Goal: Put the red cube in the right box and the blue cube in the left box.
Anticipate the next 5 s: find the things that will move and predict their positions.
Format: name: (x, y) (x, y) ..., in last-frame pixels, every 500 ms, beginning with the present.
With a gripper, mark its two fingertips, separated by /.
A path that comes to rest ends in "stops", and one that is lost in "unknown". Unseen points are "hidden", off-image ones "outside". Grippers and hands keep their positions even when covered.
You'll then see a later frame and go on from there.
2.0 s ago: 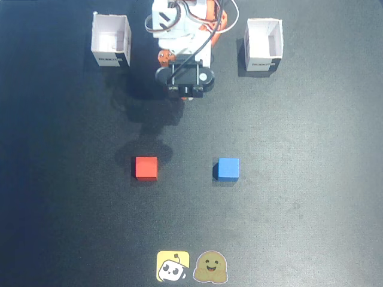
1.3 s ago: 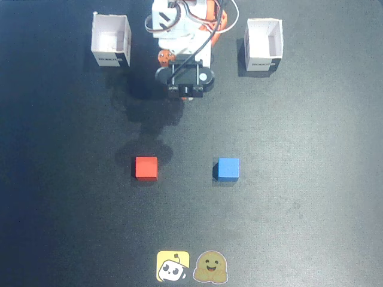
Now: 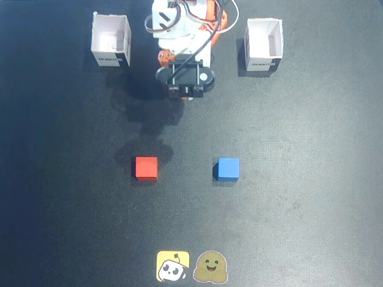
red cube: (147, 169) (147, 169) (147, 169) (147, 169) (147, 169) (147, 169) (148, 168) (153, 167) (150, 160) (128, 127) (113, 95)
gripper: (188, 98)/(188, 98) (188, 98)/(188, 98) (182, 109)/(182, 109) (168, 134)/(161, 134) (165, 162)/(144, 162) (159, 172)/(135, 173) (160, 171)/(134, 173) (164, 172)/(140, 174) (164, 167)/(147, 169) (142, 143)/(124, 140) (114, 108)/(98, 98)

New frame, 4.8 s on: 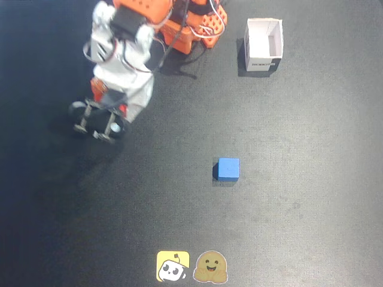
red cube: (116, 107) (109, 77) (102, 47) (96, 26) (95, 29) (108, 43) stops
gripper: (125, 123)/(108, 116) (107, 81)/(93, 69) (110, 56)/(99, 42) (105, 39)/(97, 24) (104, 37)/(95, 20) (105, 37)/(101, 30) (103, 57)/(102, 57) (138, 90)/(138, 90) (179, 110)/(179, 110) (201, 126)/(200, 126) (209, 130)/(205, 130)

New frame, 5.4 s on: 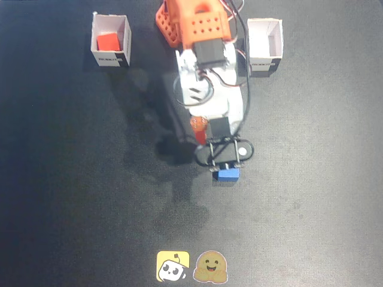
blue cube: (229, 169) (229, 169) (229, 169) (230, 170) (231, 169) (225, 162) (227, 142) (235, 115) (270, 84) (283, 63) (285, 38)
gripper: (223, 143)/(211, 144) (239, 163)/(220, 164) (243, 168)/(217, 171) (244, 176)/(218, 178) (243, 177)/(225, 179) (238, 171)/(221, 172) (232, 154)/(214, 155) (246, 122)/(228, 126) (278, 89)/(262, 97) (291, 62)/(278, 73) (293, 35)/(282, 48)

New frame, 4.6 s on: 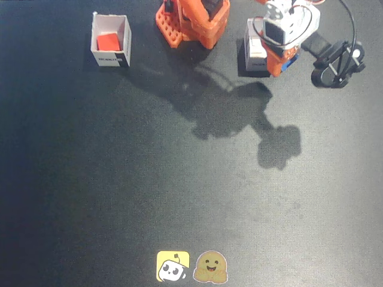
blue cube: (285, 59) (284, 33) (275, 27) (277, 32) (280, 37) (277, 42) (266, 45) stops
gripper: (292, 59)/(279, 70) (291, 32)/(280, 45) (280, 26)/(270, 39) (280, 29)/(270, 43) (284, 32)/(275, 46) (284, 31)/(274, 47) (283, 32)/(280, 36) (287, 41)/(285, 43) (297, 64)/(296, 65) (248, 101)/(247, 101) (198, 97)/(197, 97)

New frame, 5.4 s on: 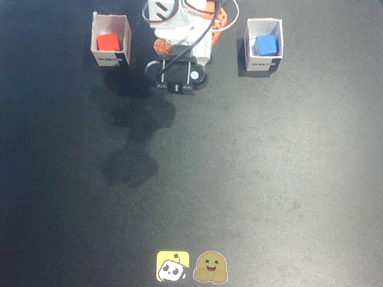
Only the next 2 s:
gripper: (188, 86)/(188, 86) (190, 89)/(189, 89) (192, 97)/(191, 97) stops

